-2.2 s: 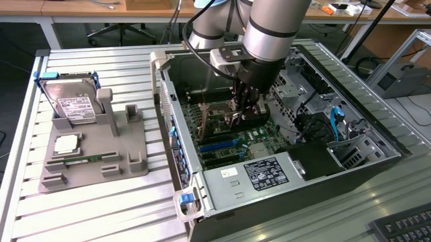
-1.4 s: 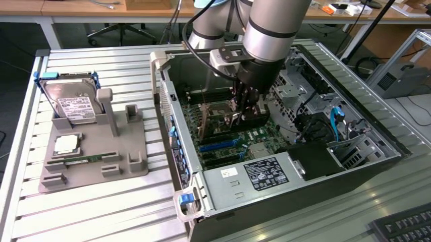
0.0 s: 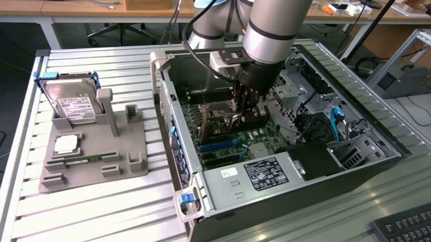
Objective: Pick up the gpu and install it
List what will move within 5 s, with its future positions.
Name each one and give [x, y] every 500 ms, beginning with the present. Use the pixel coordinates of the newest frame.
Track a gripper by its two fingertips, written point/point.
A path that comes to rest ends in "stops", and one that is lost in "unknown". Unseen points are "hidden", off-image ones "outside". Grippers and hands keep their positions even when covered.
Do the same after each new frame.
graphics card: [235, 122] [235, 122] [235, 123] [235, 124] [234, 125] [233, 126] [231, 127] stops
gripper: [239, 116]/[241, 122] [239, 116]/[241, 122] [239, 117]/[241, 122] [239, 117]/[241, 123] [239, 119]/[241, 125] [235, 121]/[237, 127] [233, 122]/[236, 128] stops

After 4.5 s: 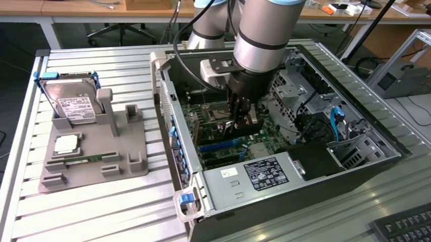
graphics card: [229, 128] [229, 129] [228, 129] [227, 129] [227, 130] [226, 130] [226, 130] [224, 131] [223, 132] stops
gripper: [232, 122]/[235, 128] [232, 123]/[234, 129] [231, 123]/[234, 129] [231, 123]/[233, 129] [230, 124]/[233, 130] [230, 124]/[232, 130] [229, 125]/[231, 131] [228, 126]/[230, 132] [227, 126]/[229, 133] stops

